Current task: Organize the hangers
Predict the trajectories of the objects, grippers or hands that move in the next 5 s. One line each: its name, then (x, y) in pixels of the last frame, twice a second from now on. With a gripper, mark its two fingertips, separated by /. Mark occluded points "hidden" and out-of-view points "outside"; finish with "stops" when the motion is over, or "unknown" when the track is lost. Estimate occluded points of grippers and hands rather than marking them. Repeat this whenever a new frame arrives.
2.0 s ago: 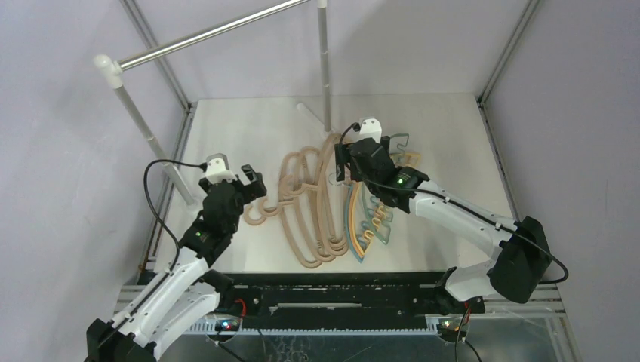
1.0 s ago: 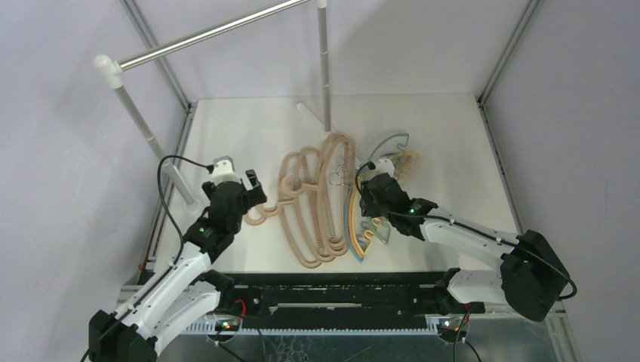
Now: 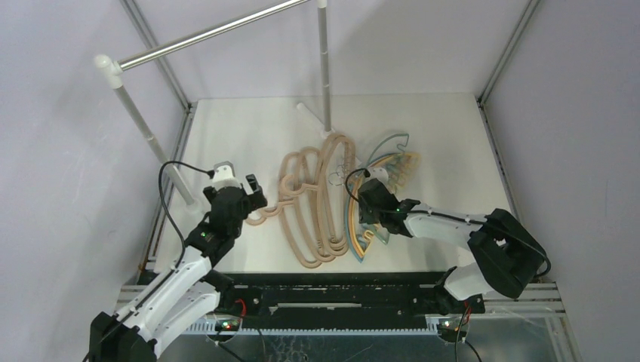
green wavy hanger: (381, 186) (359, 164) (333, 139) (303, 122) (288, 77) (294, 66) (304, 64) (314, 62) (318, 63) stops
robot's right gripper: (360, 214)/(369, 213) (369, 214)/(369, 214) (344, 168)/(344, 168) (310, 156)/(310, 156) (295, 94)/(295, 94) (300, 82)/(300, 82) (321, 80)/(321, 81) (334, 99)/(336, 104) (339, 137)/(362, 134) (361, 219)/(375, 218) (352, 218)/(364, 217)

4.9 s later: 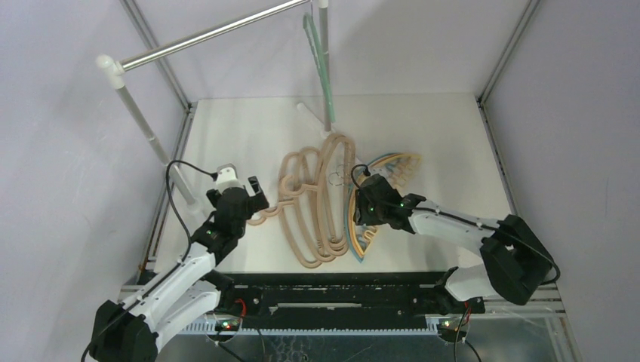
yellow wavy hanger: (378, 195) (378, 195) (379, 196) (381, 198) (375, 203) (374, 205) (374, 205) (373, 205) (373, 205) (368, 206) (356, 205)
orange wavy hanger: (380, 193) (380, 193) (381, 194) (383, 197) (377, 202) (376, 204) (376, 204) (375, 204) (374, 204) (368, 206) (355, 206)
robot's right gripper: (354, 219)/(366, 218) (349, 222)/(359, 222) (352, 222)/(352, 222) (357, 224)/(357, 224) (351, 232)/(351, 232) (347, 233)/(354, 233) (343, 230)/(357, 229) (346, 220)/(354, 222) (348, 222)/(348, 222) (343, 222)/(345, 222) (335, 226)/(343, 225)

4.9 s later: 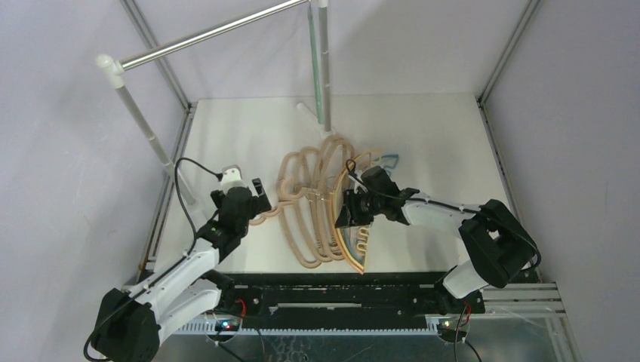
yellow wavy hanger: (356, 205) (355, 205) (353, 206) (343, 210) (332, 214) (297, 154) (269, 89) (275, 71) (277, 73) (279, 74) (283, 69)
robot's right gripper: (335, 226)/(343, 226) (332, 226)/(339, 226) (338, 223)/(338, 223) (346, 217)/(346, 217) (329, 236)/(329, 236) (286, 181)/(286, 181) (262, 103)/(262, 103) (266, 77)/(266, 77) (272, 79)/(272, 80) (286, 89)/(295, 88) (298, 106)/(322, 96)

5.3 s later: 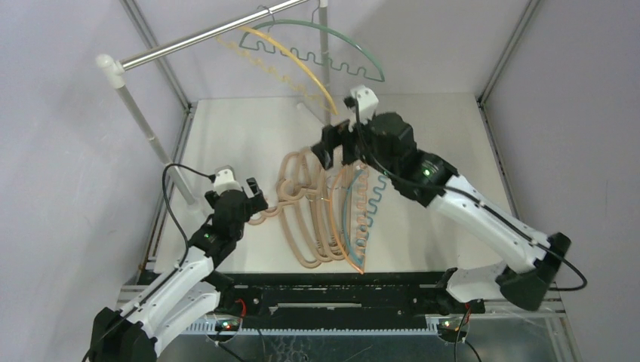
yellow wavy hanger: (285, 66) (286, 63) (281, 62) (288, 65) (285, 72) (285, 75) (278, 76) (274, 76) (273, 73) (274, 72) (279, 71)
orange wavy hanger: (351, 206) (351, 206) (351, 206) (349, 202) (340, 181) (313, 183) (271, 163) (234, 128) (231, 100) (234, 82) (255, 78)
robot's right gripper: (314, 146)/(342, 132) (343, 229)/(359, 219) (332, 239)/(344, 231) (337, 239)/(337, 239) (329, 222)/(329, 222) (308, 217)/(308, 217) (277, 196)/(277, 196) (236, 153)/(236, 153) (220, 112)/(220, 112) (222, 104)/(222, 104) (236, 100)/(236, 100)

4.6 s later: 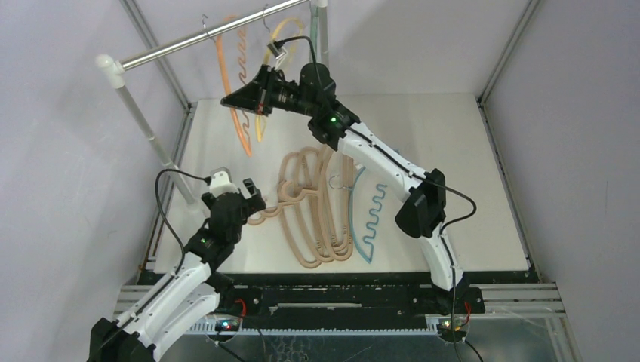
yellow wavy hanger: (275, 72) (280, 71) (289, 68) (304, 63) (306, 62) (312, 63) (307, 60) (311, 57) (313, 55) (314, 54) (308, 55)
orange wavy hanger: (236, 82) (260, 77) (284, 72) (298, 67) (300, 67) (309, 66) (304, 63) (307, 60) (310, 58) (312, 56) (306, 56)
robot's right gripper: (224, 100)/(224, 100) (240, 99)/(240, 99) (264, 81)/(264, 81) (287, 73)/(287, 73) (289, 68)/(295, 74) (301, 69)/(315, 74) (318, 89)/(341, 89) (344, 151)/(367, 147) (360, 228)/(372, 225) (352, 250)/(362, 246) (353, 248)/(362, 245)

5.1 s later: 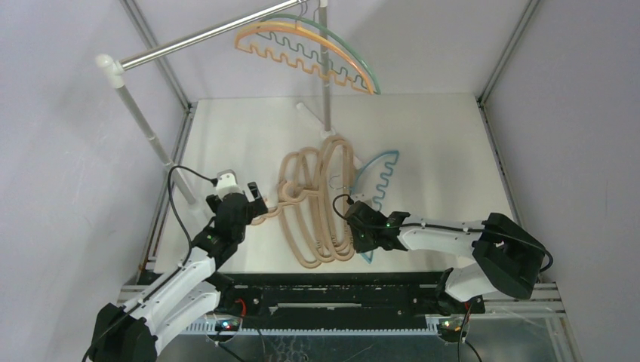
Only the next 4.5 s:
blue wavy hanger: (370, 201) (371, 196) (319, 172) (306, 134) (295, 94) (295, 86) (292, 79) (300, 74) (305, 70) (300, 68)
robot's right gripper: (356, 246)/(358, 246) (357, 237)/(357, 237) (329, 206)/(329, 206) (316, 106)/(316, 106) (314, 103)/(314, 103) (318, 109)/(318, 109) (318, 101)/(318, 101) (319, 94)/(319, 94) (326, 91)/(324, 94) (339, 93)/(346, 96)

